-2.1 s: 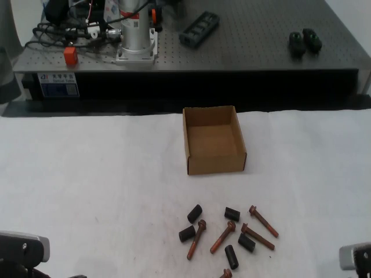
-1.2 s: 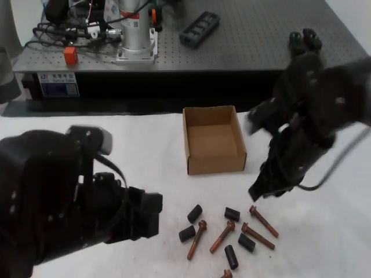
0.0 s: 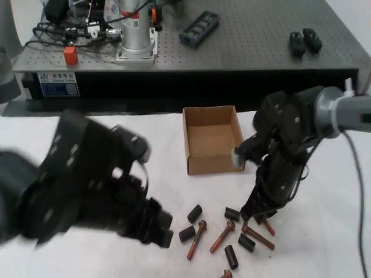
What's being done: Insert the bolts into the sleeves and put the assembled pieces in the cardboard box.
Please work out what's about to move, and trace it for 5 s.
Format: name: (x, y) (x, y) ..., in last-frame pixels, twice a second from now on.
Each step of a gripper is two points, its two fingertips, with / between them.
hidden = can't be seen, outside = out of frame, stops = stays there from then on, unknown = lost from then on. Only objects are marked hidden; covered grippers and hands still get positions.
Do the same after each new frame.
rusty bolt: (263, 220) (286, 216) (291, 219) (287, 206) (254, 131) (231, 120) (226, 111) (222, 102) (218, 93) (232, 124) (234, 147)
black sleeve: (187, 234) (187, 234) (187, 234) (187, 234) hidden (222, 167) (221, 139) (219, 111) (218, 82) hidden (234, 142)
left gripper: (154, 214)/(168, 221) (172, 217)/(192, 222) (178, 229)/(193, 232) (186, 229)/(196, 231) (202, 180)/(211, 185) (224, 167)/(229, 178) (223, 139)/(229, 149) (222, 112)/(229, 120) (221, 84)/(229, 92) (220, 118)/(234, 119) (209, 116)/(230, 115)
right gripper: (259, 221)/(267, 215) (282, 210)/(289, 204) (286, 213)/(294, 208) (283, 202)/(290, 196) (250, 130)/(254, 124) (227, 118)/(231, 108) (255, 120)/(260, 111) (284, 123)/(290, 113) (312, 126)/(319, 116) (322, 172)/(326, 163) (310, 187)/(321, 184)

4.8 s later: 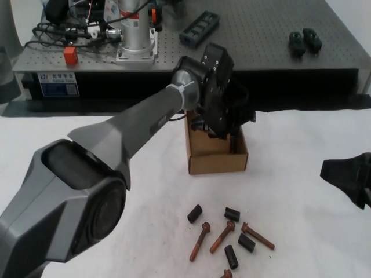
rusty bolt: (258, 236) (258, 236) (258, 236) (264, 233) (293, 216) (311, 223) (292, 201) (252, 135) (235, 114) (234, 126) (221, 110)
black sleeve: (195, 214) (195, 214) (195, 214) (195, 214) (195, 214) (195, 214) hidden (229, 156) (228, 156) (228, 157) (220, 125)
left gripper: (213, 136)/(235, 134) (203, 86)/(221, 88) (148, 117)/(166, 119) (149, 164)/(166, 169) (186, 212)/(199, 215) (191, 219)/(200, 222) (193, 191)/(203, 195) (219, 165)/(225, 174) (230, 155)/(235, 166) (229, 156)/(234, 167) (219, 123)/(224, 131)
right gripper: (322, 173)/(327, 164) (293, 207)/(312, 213) (254, 236)/(269, 231) (259, 234)/(268, 229) (288, 215)/(296, 209) (304, 218)/(313, 212) (285, 195)/(292, 189) (248, 128)/(254, 119) (231, 105)/(237, 95) (230, 115)/(235, 106) (244, 117)/(252, 107)

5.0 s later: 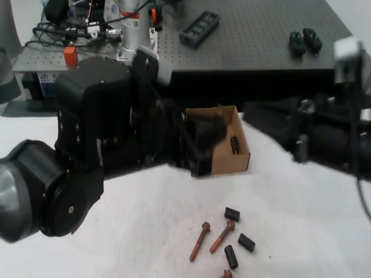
rusty bolt: (221, 110) (224, 126) (227, 143) (228, 149) (228, 149) (228, 149) (228, 149) (228, 149) (228, 149) (228, 149) hidden
rusty bolt: (200, 241) (200, 241) (200, 241) (200, 241) (200, 241) (200, 241) (200, 241) (210, 192) (220, 142) (223, 133) (225, 133)
black sleeve: (220, 125) (223, 132) (226, 140) (227, 144) stops
black sleeve: (246, 243) (246, 243) (246, 243) (246, 243) hidden hidden (305, 206) (268, 199) (230, 193) (223, 178) (225, 153)
left gripper: (219, 123)/(224, 131) (215, 127)/(226, 132) (210, 131)/(229, 134) (195, 117)/(218, 120) (168, 144)/(189, 149) (186, 204)/(202, 212) (197, 239)/(207, 246) (210, 182)/(217, 189) (222, 125)/(227, 132) (226, 114)/(230, 121) (227, 115)/(232, 122)
right gripper: (244, 117)/(252, 107) (264, 157)/(278, 156) (284, 197)/(303, 205) (266, 236)/(285, 241) (246, 247)/(262, 245) (270, 225)/(282, 223) (300, 213)/(310, 205) (261, 208)/(270, 199) (223, 202)/(229, 193) (215, 187)/(221, 178) (216, 162)/(222, 154)

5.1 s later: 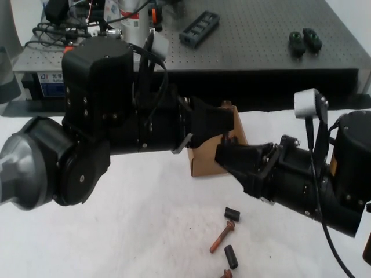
rusty bolt: (225, 133) (262, 97) (246, 116) (230, 136) (220, 148) (220, 148) (220, 148) (220, 148) (220, 148) (220, 148) hidden
rusty bolt: (225, 276) (225, 276) hidden hidden hidden (195, 262) (172, 245) hidden hidden hidden (233, 148)
black sleeve: (225, 148) (262, 92) (245, 111) (228, 130) (217, 141) (217, 141) (217, 141) (217, 141) (217, 141) (217, 141) hidden
black sleeve: (231, 257) (231, 257) hidden hidden hidden hidden (231, 257) (231, 257) (231, 257) (238, 251) (241, 221)
left gripper: (228, 115)/(232, 122) (219, 142)/(232, 153) (216, 195)/(231, 201) (214, 247)/(230, 249) (216, 277)/(226, 277) (195, 256)/(203, 262) (169, 243)/(177, 247) (165, 259)/(174, 261) (162, 275)/(172, 275) (189, 224)/(197, 226) (236, 135)/(242, 142)
right gripper: (217, 156)/(222, 148) (254, 104)/(261, 96) (243, 96)/(254, 91) (231, 88)/(246, 86) (230, 75)/(248, 71) (258, 152)/(276, 148) (253, 229)/(270, 227) (243, 245)/(258, 242) (234, 261)/(247, 256) (237, 260)/(245, 253) (235, 231)/(241, 221)

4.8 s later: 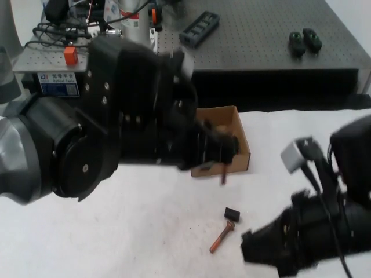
rusty bolt: (224, 155) (246, 138) (239, 126) (240, 126) (240, 118) (241, 108) (243, 104) (266, 109) (242, 127) (220, 139) hidden
black sleeve: (249, 243) (230, 188) (235, 169) (238, 174) (240, 163) (242, 148) (245, 124) (266, 107) (242, 121) (220, 133) hidden
left gripper: (227, 142)/(234, 149) (249, 124)/(254, 131) (242, 111)/(247, 118) (243, 111)/(248, 118) (243, 104)/(248, 110) (243, 93)/(248, 100) (241, 89)/(251, 96) (238, 110)/(251, 119) (219, 193)/(235, 198) (211, 245)/(227, 250) (221, 232)/(230, 237)
right gripper: (244, 254)/(250, 244) (223, 196)/(228, 186) (230, 176)/(235, 166) (232, 181)/(238, 171) (234, 170)/(239, 160) (235, 154)/(240, 144) (238, 132)/(243, 122) (259, 113)/(266, 105) (237, 122)/(245, 118) (220, 127)/(232, 125) (232, 95)/(249, 93)

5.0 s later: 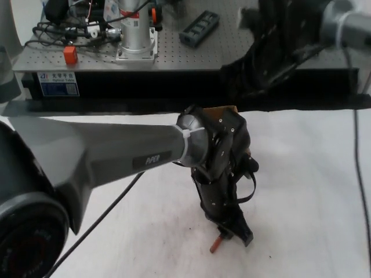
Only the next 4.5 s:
rusty bolt: (223, 237) (202, 242) (186, 254) (179, 257) (180, 248) (204, 180) (228, 116) (229, 115) (229, 123) (249, 114)
black sleeve: hidden (232, 214) (232, 214) (232, 214) hidden hidden (231, 198) (228, 159) (229, 143) (246, 110)
left gripper: (221, 232)/(230, 237) (202, 236)/(210, 242) (185, 244)/(200, 260) (176, 251)/(188, 263) (176, 245)/(184, 251) (203, 173)/(209, 180) (229, 105)/(234, 112) (231, 103)/(237, 109) (231, 111)/(237, 118) (225, 119)/(237, 127)
right gripper: (232, 95)/(249, 93) (271, 93)/(288, 87) (244, 179)/(262, 173) (232, 221)/(246, 216) (235, 220)/(245, 215) (234, 226)/(242, 218) (226, 213)/(232, 203) (222, 175)/(228, 165) (223, 160)/(228, 151) (240, 122)/(246, 114)

